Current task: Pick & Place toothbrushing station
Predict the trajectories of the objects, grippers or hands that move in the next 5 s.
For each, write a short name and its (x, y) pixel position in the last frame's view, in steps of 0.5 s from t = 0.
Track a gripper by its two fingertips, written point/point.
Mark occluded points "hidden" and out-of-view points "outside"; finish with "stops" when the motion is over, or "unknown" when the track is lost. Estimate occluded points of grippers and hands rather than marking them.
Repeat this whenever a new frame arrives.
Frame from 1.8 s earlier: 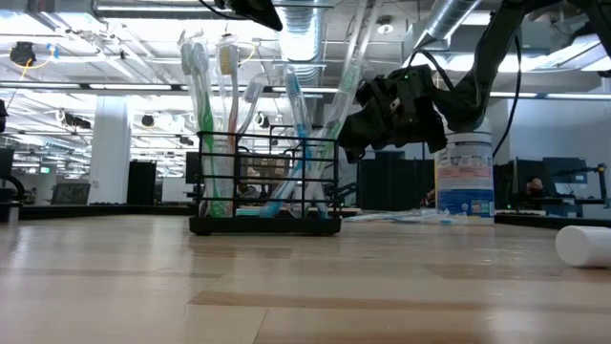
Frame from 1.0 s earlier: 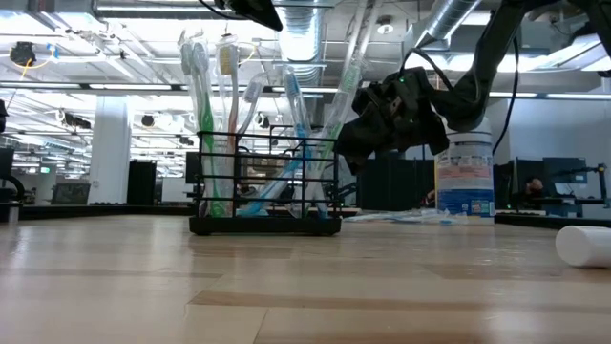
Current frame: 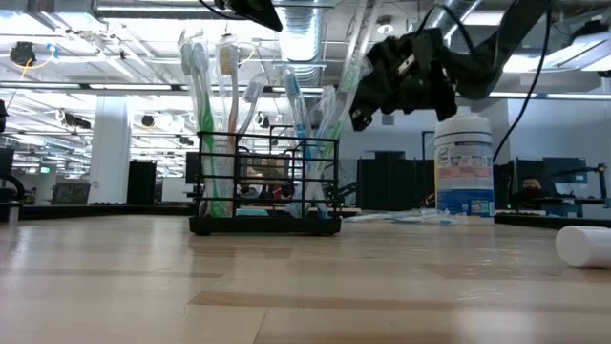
robot's right gripper: (333, 88)/(333, 88) (328, 84)/(328, 84) (330, 77)/(330, 77) (336, 66)/(328, 74) (350, 54)/(341, 64) (373, 124)/(371, 131) (397, 167)/(397, 168) (412, 192)/(412, 191) (414, 208)/(414, 205) (425, 213)/(425, 209) (426, 214)/(426, 213)

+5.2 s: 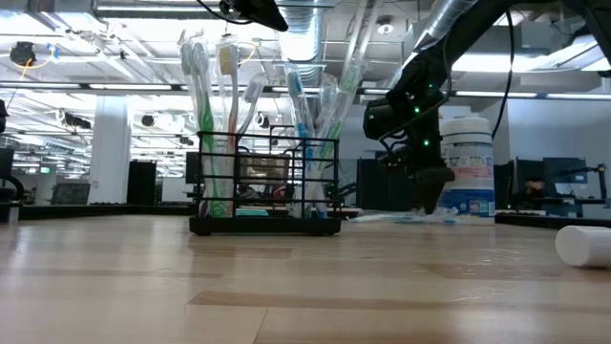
wrapped blue toothbrush: (402, 217) (399, 185) (402, 150) (404, 118) (390, 74) (374, 56) (358, 39) (354, 34) (353, 36) (351, 37) (348, 40)
robot's left gripper: (285, 29)/(285, 29) (285, 29)/(285, 29) (285, 29)/(285, 29) (290, 26)/(291, 26) (301, 18)/(302, 17) (309, 8)/(310, 6) (319, 20)/(322, 13) (335, 33)/(344, 19) (346, 42)/(356, 28) (353, 54)/(361, 45) (359, 46)/(360, 46)
robot's right gripper: (429, 213)/(429, 213) (425, 192)/(425, 192) (417, 139)/(417, 139) (414, 106)/(414, 106) (400, 55)/(400, 55) (389, 23)/(389, 23) (380, 11)/(380, 11) (379, 12)/(379, 12) (376, 14)/(376, 14) stops

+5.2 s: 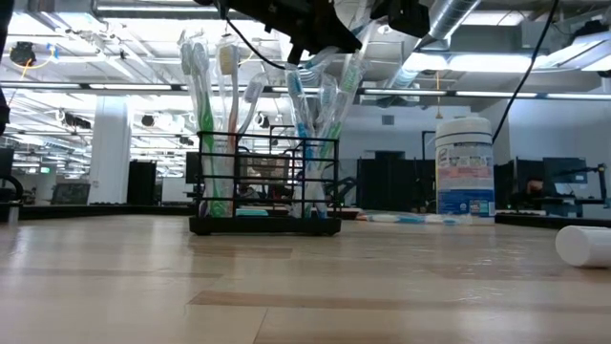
wrapped blue toothbrush: (347, 41) (340, 42) (317, 40) (270, 24) (244, 34) (244, 54) (235, 64) (228, 71) (231, 76) (229, 72) (220, 59)
wrapped green toothbrush: (204, 128) (204, 128) (204, 128) (204, 128) (204, 128) (203, 129) (207, 136) (209, 140) stops
robot's left gripper: (359, 47)/(359, 47) (348, 54)/(348, 54) (330, 53)/(331, 53) (291, 30)/(291, 29) (255, 32)/(255, 32) (264, 54)/(264, 53) (250, 65)/(250, 64) (247, 66)/(247, 65) (250, 82)/(250, 81) (247, 69)/(247, 68) (239, 56)/(239, 54)
robot's right gripper: (372, 17)/(372, 17) outside (429, 9)/(431, 4) (445, 12)/(446, 8) (450, 16)/(452, 12) stops

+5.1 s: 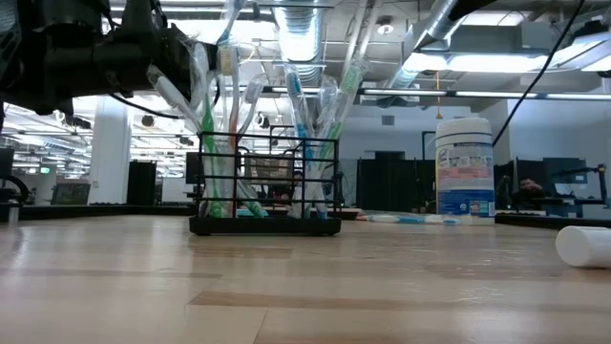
wrapped blue toothbrush: (219, 56) (220, 56) (220, 61) (221, 65) (220, 76) (218, 120) (217, 142) stops
robot's left gripper: (239, 56)/(239, 54) (240, 58)/(239, 53) (240, 58)/(239, 52) (240, 58)/(239, 52) (241, 65)/(240, 59) (242, 72)/(241, 62) (241, 64)/(240, 54) (226, 16)/(224, 5) (227, 74)/(231, 67) (227, 127)/(232, 122) (214, 161)/(220, 158)

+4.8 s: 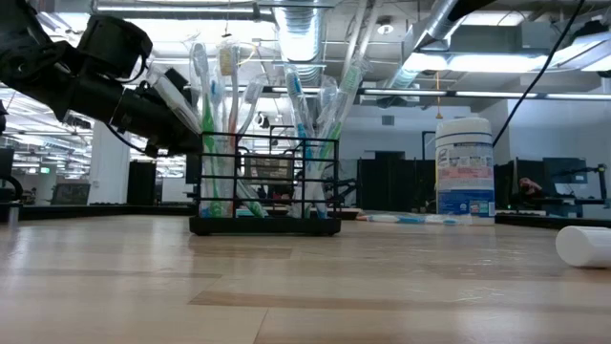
small teal mouthwash bottle: (246, 215) (246, 215) (246, 215) (246, 215) (246, 215) (255, 215) (262, 215) (264, 215) (255, 179) (247, 132) (249, 91)
robot's left gripper: (220, 150)/(226, 147) (209, 176)/(217, 174) (197, 214)/(206, 214) (198, 219)/(208, 219) (215, 224)/(226, 226) (226, 227)/(236, 230) (237, 231)/(242, 233) (238, 226)/(242, 227) (229, 185)/(233, 186) (226, 131)/(230, 130) (229, 104)/(233, 101)
robot's right gripper: (450, 17)/(452, 13) (450, 17)/(452, 13) (449, 17)/(452, 13) (448, 16)/(451, 12) (449, 17)/(451, 14) (448, 17)/(451, 14) (448, 17)/(450, 14) (449, 18)/(451, 15) (449, 18)/(451, 15) (447, 17)/(449, 14) (432, 7)/(433, 3)

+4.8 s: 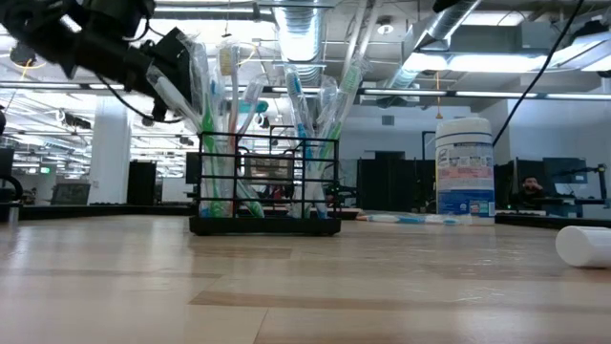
small teal mouthwash bottle: (245, 106) (255, 69) (265, 45) (276, 30) (279, 15) (279, 9) (280, 8) (283, 7) (286, 4) stops
robot's left gripper: (226, 112)/(230, 109) (236, 70)/(240, 65) (240, 48)/(244, 42) (250, 26)/(255, 19) outside outside outside outside outside stops
robot's right gripper: (435, 9)/(436, 6) (435, 22)/(436, 17) (431, 27)/(432, 22) (422, 20)/(423, 16) outside outside (317, 2)/(318, 2) (300, 9)/(302, 7) (294, 21)/(298, 19) (289, 33)/(293, 29) (289, 28)/(292, 26)

